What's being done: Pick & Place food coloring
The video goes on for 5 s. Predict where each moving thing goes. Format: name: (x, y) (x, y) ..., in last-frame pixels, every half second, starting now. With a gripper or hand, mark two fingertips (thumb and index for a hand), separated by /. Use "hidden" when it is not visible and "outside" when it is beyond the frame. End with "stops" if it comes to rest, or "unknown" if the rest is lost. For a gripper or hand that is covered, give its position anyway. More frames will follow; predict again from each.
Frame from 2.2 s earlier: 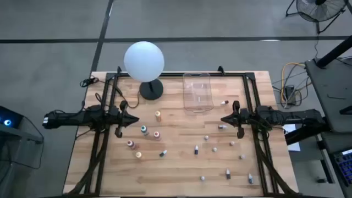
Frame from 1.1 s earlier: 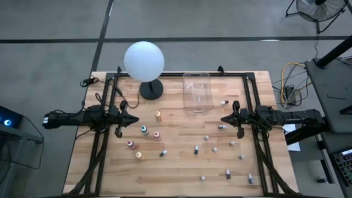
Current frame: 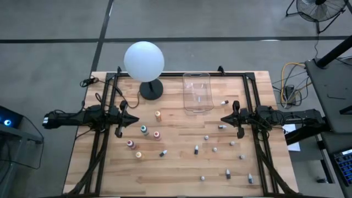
robot's right gripper: (220, 120)/(220, 120) (220, 120)/(220, 120) (222, 113)/(222, 113) (226, 107)/(226, 107) (226, 104)/(226, 104) (227, 98)/(227, 97) (227, 95)/(228, 89) (228, 91)/(229, 83) (230, 87)/(229, 79) (229, 84)/(227, 77) (226, 89)/(223, 83)

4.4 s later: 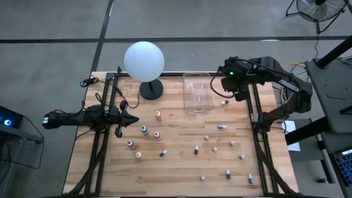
robot's right gripper: (229, 85)/(227, 77) (227, 88)/(225, 81) (225, 95)/(223, 89) (223, 101)/(221, 95) (223, 103)/(222, 98) (223, 106)/(221, 101) (223, 106)/(221, 101) (224, 107)/(222, 101) (224, 106)/(221, 101) (226, 106)/(223, 101) (227, 105)/(225, 100)

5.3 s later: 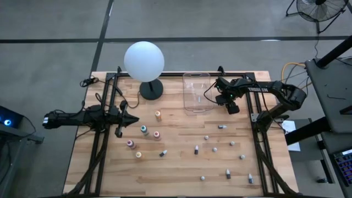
small red food coloring bottle: hidden hidden hidden hidden hidden hidden hidden hidden (213, 88) (203, 89) (196, 87)
robot's right gripper: (226, 106)/(224, 100) (224, 107)/(222, 101) (223, 106)/(222, 103) (223, 104)/(222, 103) (222, 101)/(222, 100) (226, 94)/(226, 93) (224, 93)/(224, 92) (219, 92)/(220, 90) (212, 86)/(212, 85) (202, 89)/(202, 88) (194, 87)/(194, 86)

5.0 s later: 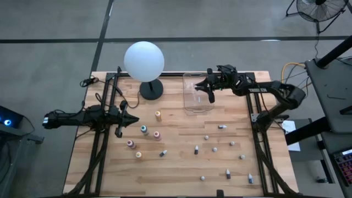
small red food coloring bottle: (196, 87) (193, 88) (191, 88) (190, 89) (190, 91) (190, 93) (190, 94) (190, 96) (190, 97) (188, 98) (187, 98)
human hand: outside outside outside (221, 197)/(229, 191) (220, 197)/(228, 192) (219, 197)/(226, 193) (218, 197)/(225, 193) (217, 197)/(224, 193) (215, 197)/(221, 193) (212, 197)/(218, 192) (209, 197)/(215, 192)
robot's right gripper: (194, 87)/(194, 86) (191, 89)/(191, 88) (190, 90)/(190, 89) (188, 89)/(188, 88) (188, 91)/(189, 90) (188, 94)/(188, 93) (188, 95)/(188, 94) (189, 96)/(189, 95) (189, 97)/(189, 96) (187, 97)/(187, 96) (185, 99)/(185, 98)

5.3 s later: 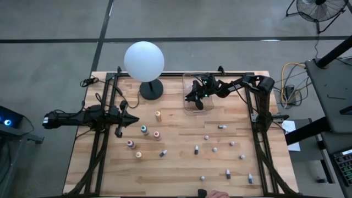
robot's right gripper: (185, 100)/(185, 98) (184, 101)/(184, 97) (186, 97)/(186, 93) (196, 93)/(196, 89) (207, 107)/(207, 102) (219, 118)/(219, 114) (224, 124)/(224, 120) (219, 124)/(220, 122) (218, 118)/(219, 116) (219, 125)/(219, 121) (220, 123)/(220, 121)

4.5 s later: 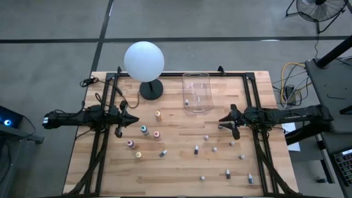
robot's right gripper: (219, 125)/(219, 121) (220, 123)/(220, 121) (220, 125)/(220, 122) (220, 126)/(220, 122) (219, 125)/(220, 122) (223, 124)/(224, 122) (221, 135)/(222, 134) (216, 131)/(219, 131) (214, 116)/(219, 121) (217, 107)/(221, 113) (212, 108)/(215, 115)

